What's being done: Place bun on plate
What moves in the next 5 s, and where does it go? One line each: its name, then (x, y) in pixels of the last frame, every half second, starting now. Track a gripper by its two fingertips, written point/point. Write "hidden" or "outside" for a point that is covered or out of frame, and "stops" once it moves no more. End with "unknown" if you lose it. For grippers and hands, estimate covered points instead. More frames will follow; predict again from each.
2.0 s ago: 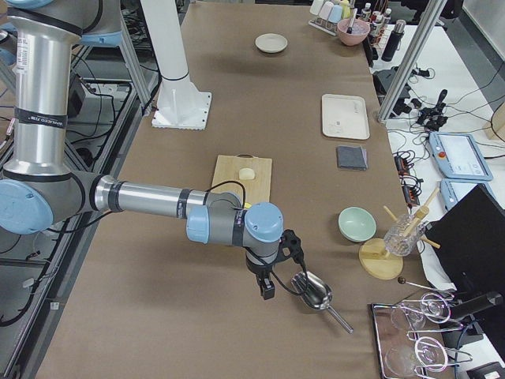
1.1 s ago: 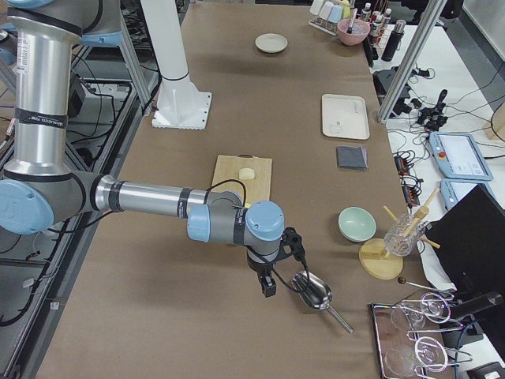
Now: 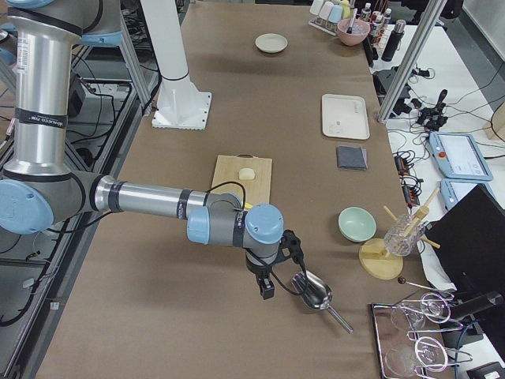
robot's left gripper: outside outside outside (273, 5)/(270, 10) (276, 15)/(273, 20) (277, 25)/(275, 31) (276, 31)/(274, 36) (273, 36)/(272, 38) (272, 37)/(271, 38) (271, 37)/(271, 37) (277, 36)/(277, 37)
robot's right gripper: (254, 264)/(264, 292) (253, 265)/(262, 293) (252, 265)/(262, 293) (252, 265)/(262, 293) (252, 265)/(262, 292) (253, 263)/(263, 290) (254, 261)/(265, 288) (255, 259)/(266, 286) (255, 259)/(266, 286) (256, 259)/(267, 285) (258, 255)/(270, 281)

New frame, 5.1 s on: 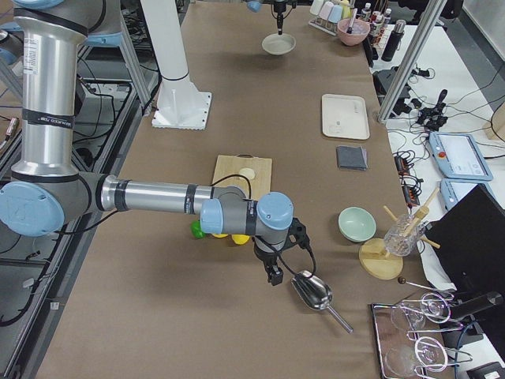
round cream plate: (279, 44) (278, 67) (278, 89) (278, 106) (277, 109) stops
pale bun: (247, 174) (247, 174) (247, 174) (247, 174) (247, 174) (247, 174) (247, 174) (248, 171) (248, 168) (249, 165) (259, 144)
robot's left gripper: (278, 37)/(278, 37) (283, 53)/(283, 53) (279, 84)/(279, 84) (275, 97)/(275, 97) (274, 94)/(275, 98) (275, 91)/(277, 97) (275, 90)/(277, 97) (275, 90)/(277, 96) (274, 90)/(277, 96) (274, 89)/(276, 94) (273, 71)/(275, 76)
robot's right gripper: (259, 254)/(271, 280) (268, 223)/(278, 248) (272, 183)/(279, 205) (271, 163)/(276, 183) (264, 158)/(268, 176) (258, 163)/(260, 180) (253, 166)/(255, 184) (250, 167)/(251, 183) (248, 171)/(248, 178) (250, 165)/(250, 167) (269, 133)/(269, 134)

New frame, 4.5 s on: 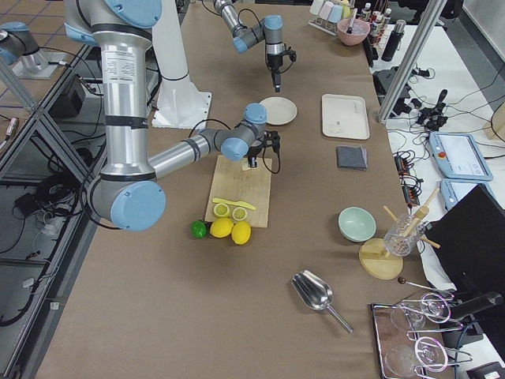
pale bun: (249, 165) (259, 144) (270, 123) (277, 107) (276, 108) (276, 108) (275, 108) hidden hidden hidden (275, 108)
robot's left gripper: (274, 88)/(276, 94) (273, 71)/(275, 75) (275, 61)/(278, 65) (272, 57)/(275, 60) (272, 58)/(275, 61) (273, 61)/(276, 65) (274, 62)/(276, 66) (275, 53)/(277, 57) (276, 21)/(274, 25) (269, 7)/(266, 10) (272, 1)/(270, 6)
robot's right gripper: (250, 165)/(251, 167) (269, 132)/(269, 134) (280, 112)/(280, 114) (279, 110)/(279, 111) (278, 110)/(278, 113) (277, 106)/(278, 115) (278, 103)/(279, 114) (281, 97)/(281, 112) (285, 141)/(290, 158) (282, 191)/(292, 212) (270, 224)/(281, 247)

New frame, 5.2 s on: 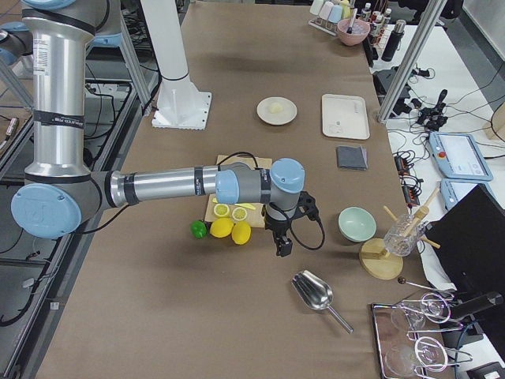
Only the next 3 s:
robot's right gripper: (268, 229)/(279, 253) (267, 234)/(278, 258) (264, 236)/(275, 261) stops

